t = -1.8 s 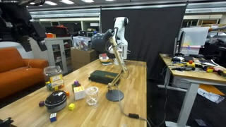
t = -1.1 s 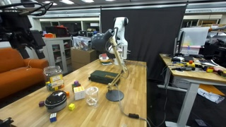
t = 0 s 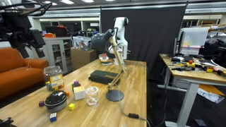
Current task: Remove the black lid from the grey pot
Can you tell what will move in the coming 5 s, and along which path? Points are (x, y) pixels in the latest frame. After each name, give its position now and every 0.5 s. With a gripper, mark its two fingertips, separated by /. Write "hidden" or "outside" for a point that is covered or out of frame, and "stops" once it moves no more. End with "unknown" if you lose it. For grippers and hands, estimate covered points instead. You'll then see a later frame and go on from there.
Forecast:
black robot gripper: (26, 57)/(42, 57) (27, 68)/(42, 65) (33, 73)/(47, 71) (39, 77)/(51, 77) (46, 81)/(56, 83) (47, 83)/(57, 84) (47, 84)/(57, 86) (48, 90)/(57, 92) (52, 91)/(61, 94) (54, 92)/(62, 94) (55, 93)/(64, 95)

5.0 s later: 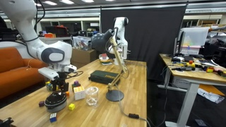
black lid: (56, 98) (56, 98) (57, 98) (58, 95) (65, 93) (67, 101) (68, 109) (68, 113) (66, 114) stops
black robot gripper: (55, 93)/(64, 95) (56, 94)/(61, 95) (56, 95)/(59, 95) (58, 92)/(60, 93) (64, 90)/(66, 91) (65, 98)/(67, 99) (67, 106)/(68, 108) (66, 109)/(67, 111) (64, 110)/(65, 113) stops

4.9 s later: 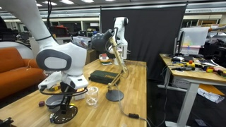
black lid: (65, 115) (71, 117) (74, 120) stops
black robot gripper: (63, 111)/(64, 113) (69, 113)/(70, 116) (72, 117)/(73, 119) (72, 117)/(73, 120) (72, 118)/(73, 120) (72, 117)/(72, 121) (72, 115)/(71, 122) (72, 114)/(72, 122) (72, 112)/(72, 120) (69, 109)/(69, 116) (62, 103)/(64, 110)

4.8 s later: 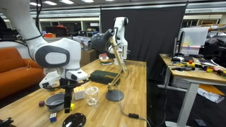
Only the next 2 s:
black robot gripper: (67, 105)/(67, 113) (54, 99)/(59, 106) (40, 93)/(51, 99) (35, 90)/(49, 95) (33, 88)/(48, 91)

